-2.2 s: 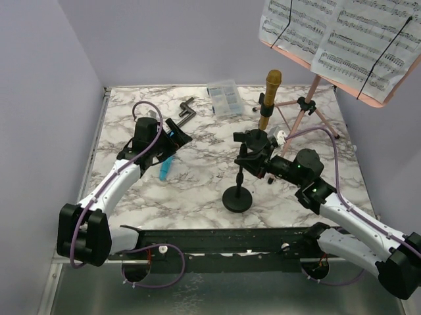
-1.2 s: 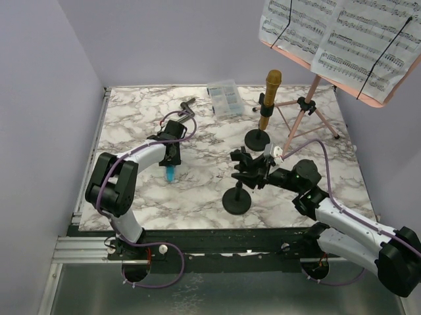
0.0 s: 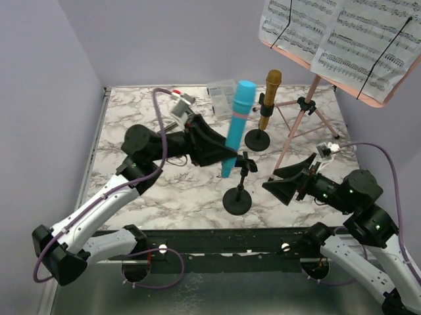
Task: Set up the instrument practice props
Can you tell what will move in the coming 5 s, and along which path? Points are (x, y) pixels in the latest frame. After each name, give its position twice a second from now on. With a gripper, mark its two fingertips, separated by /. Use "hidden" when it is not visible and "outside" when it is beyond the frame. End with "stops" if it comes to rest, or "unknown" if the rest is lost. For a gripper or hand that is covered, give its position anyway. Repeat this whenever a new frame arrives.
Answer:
blue toy microphone: (237, 127) (283, 171) (288, 180) (298, 184) (311, 189) (310, 189) (305, 188) (299, 185) (291, 182) stops
robot's left gripper: (237, 145)/(237, 150) (277, 192)/(275, 198) (278, 196)/(277, 203) (265, 178)/(270, 201) (227, 147)/(244, 164) (236, 159)/(243, 170) (242, 163)/(242, 164) (239, 173)/(239, 174) (233, 167)/(247, 181) (217, 155)/(225, 176) (230, 164)/(228, 189)
robot's right gripper: (263, 183)/(274, 170) (290, 177)/(290, 155) (288, 168)/(288, 158) (288, 169)/(289, 160) (315, 177)/(318, 167) (309, 177)/(312, 167) (306, 176)/(309, 166) (290, 168)/(293, 160) (287, 168)/(291, 159) stops

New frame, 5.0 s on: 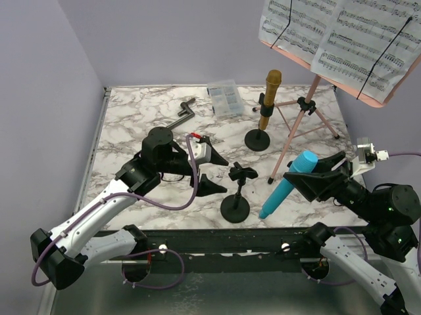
blue toy microphone: (289, 183) (284, 179) (278, 168) (274, 159) (270, 159) (266, 158) (263, 157) (261, 156) (258, 157) (254, 159) (254, 159)
robot's left gripper: (229, 165)/(227, 190) (237, 158)/(234, 184) (243, 164)/(238, 186) (244, 165)/(239, 185) (243, 168)/(241, 180) (243, 167)/(241, 179) (244, 161)/(240, 183) (242, 170)/(241, 175) (242, 169)/(241, 176) (243, 161)/(239, 184) (240, 162)/(238, 186)
robot's right gripper: (286, 170)/(289, 161) (282, 168)/(285, 159) (266, 154)/(272, 144) (262, 153)/(267, 142) (258, 158)/(263, 145) (254, 154)/(258, 141) (254, 153)/(258, 140) (255, 151)/(259, 138) (245, 158)/(248, 144) (242, 160)/(244, 146) (249, 166)/(256, 143)

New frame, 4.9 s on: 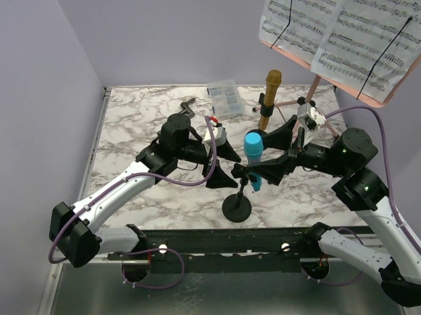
blue toy microphone: (254, 159) (254, 159) (256, 160) (257, 163) (255, 171) (255, 169) (255, 166) (259, 150) (266, 122) (274, 115) (278, 115)
black round-base microphone stand: (239, 195) (239, 195) (239, 195) (240, 196) (241, 200) (241, 200) (240, 200) (241, 188) (250, 162) (258, 154) (260, 153)
robot's left gripper: (241, 161)/(238, 185) (239, 163)/(238, 185) (241, 169)/(239, 185) (241, 172)/(239, 187) (241, 171)/(239, 187) (237, 166)/(236, 188) (224, 153)/(232, 175) (214, 146)/(226, 168) (213, 145)/(226, 166) stops
robot's right gripper: (248, 165)/(254, 141) (243, 170)/(249, 157) (245, 173)/(248, 164) (246, 176)/(249, 167) (246, 185)/(249, 176) (245, 184)/(253, 167) (244, 174)/(249, 162) (251, 146)/(256, 140) (256, 119)/(265, 115) (266, 109)/(276, 106) (269, 110)/(279, 109)

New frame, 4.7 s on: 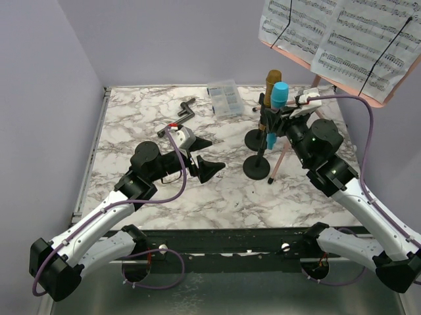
blue toy microphone: (276, 114) (280, 117) (277, 116) (270, 131) (270, 130) (270, 130) (268, 127) (271, 128) (276, 131) (271, 137) (265, 139)
black round-base microphone stand: (260, 153) (261, 153) (260, 153) (259, 156) (259, 157) (259, 157) (259, 158) (259, 159) (257, 162) (254, 165) (252, 166)
robot's left gripper: (212, 143)/(225, 164) (214, 144)/(226, 165) (216, 146)/(227, 167) (233, 129)/(245, 131) (245, 131)/(259, 131) (253, 145)/(273, 151) (259, 143)/(272, 148) (262, 144)/(270, 148) (263, 145)/(270, 151) (260, 151)/(267, 157) (257, 151)/(264, 158)
robot's right gripper: (267, 109)/(277, 107) (270, 112)/(279, 110) (266, 112)/(276, 109) (255, 131)/(277, 125) (259, 134)/(283, 129) (284, 147)/(303, 149) (283, 163)/(291, 166) (261, 173)/(262, 173) (258, 171)/(259, 171) (253, 174)/(253, 175) (251, 173)/(253, 174)

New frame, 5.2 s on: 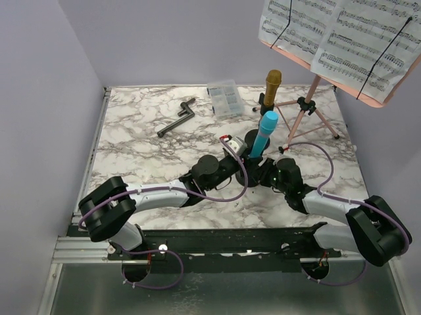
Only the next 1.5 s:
robot's left gripper: (254, 150)/(262, 157) (245, 140)/(263, 156) (211, 132)/(233, 146) (149, 112)/(173, 124)
robot's right gripper: (250, 172)/(253, 173) (249, 169)/(257, 170) (271, 148)/(291, 152) (329, 125)/(353, 131)

